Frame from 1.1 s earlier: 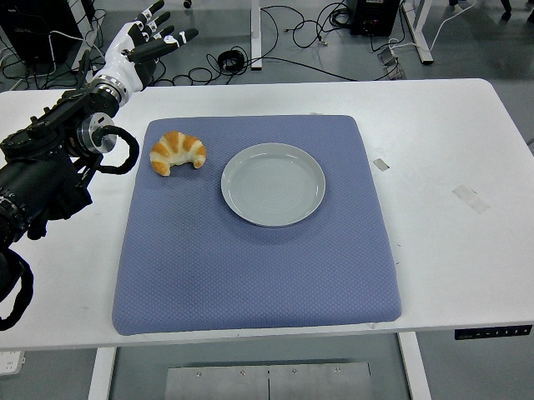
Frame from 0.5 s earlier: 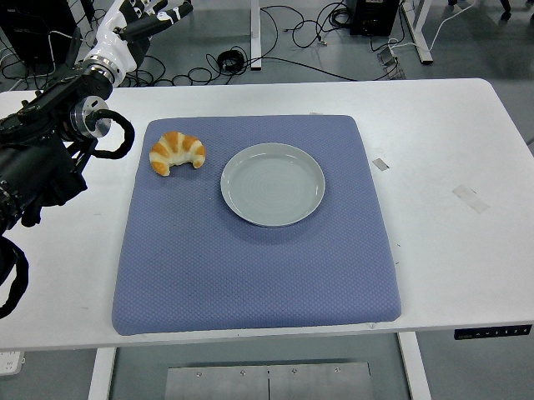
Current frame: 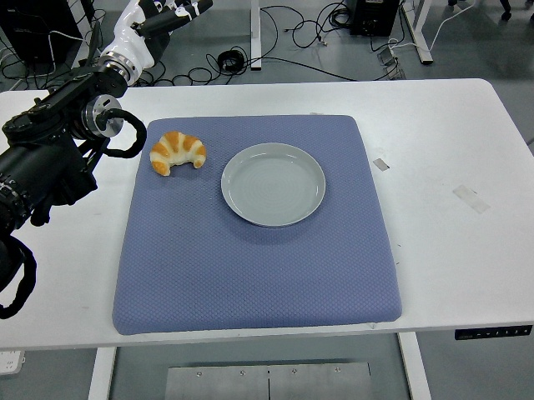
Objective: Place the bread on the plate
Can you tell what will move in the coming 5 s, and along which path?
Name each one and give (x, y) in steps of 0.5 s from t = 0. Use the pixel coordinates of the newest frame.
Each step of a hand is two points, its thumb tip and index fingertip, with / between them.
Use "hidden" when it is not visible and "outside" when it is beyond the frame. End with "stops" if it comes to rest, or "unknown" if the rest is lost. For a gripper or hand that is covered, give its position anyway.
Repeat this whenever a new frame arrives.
croissant bread: (178, 152) (178, 152) (178, 152) (178, 152) (178, 152) (178, 152) (178, 152) (179, 153) (184, 147) (204, 126) (245, 148)
white and black robot hand: (211, 3)/(170, 0) (205, 6)/(169, 0) (212, 33)/(185, 0) (190, 83)/(185, 19) (160, 133)/(173, 63) (165, 159)/(179, 96) (175, 170)/(191, 111) (177, 170)/(191, 119) (188, 160)/(201, 130) (209, 139)/(221, 109) (248, 162)/(264, 131)

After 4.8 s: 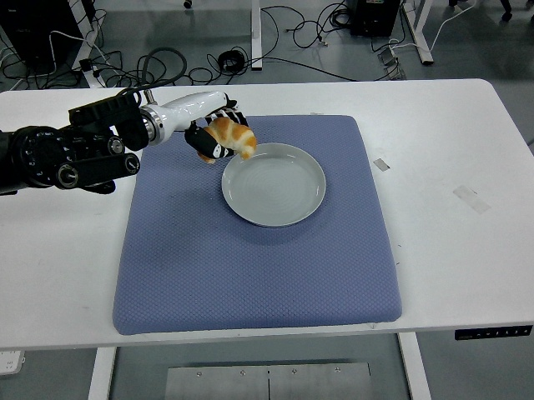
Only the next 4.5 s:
croissant bread: (228, 139) (267, 159) (274, 168) (277, 171) stops
white and black robot hand: (232, 153)/(246, 122) (270, 174)/(287, 143) (278, 182)/(296, 153) (279, 185)/(298, 156) (275, 185)/(301, 139) (267, 128)/(286, 63) (236, 48)/(228, 0) (189, 9)/(155, 0) (174, 8)/(136, 0) (179, 17)/(143, 0)

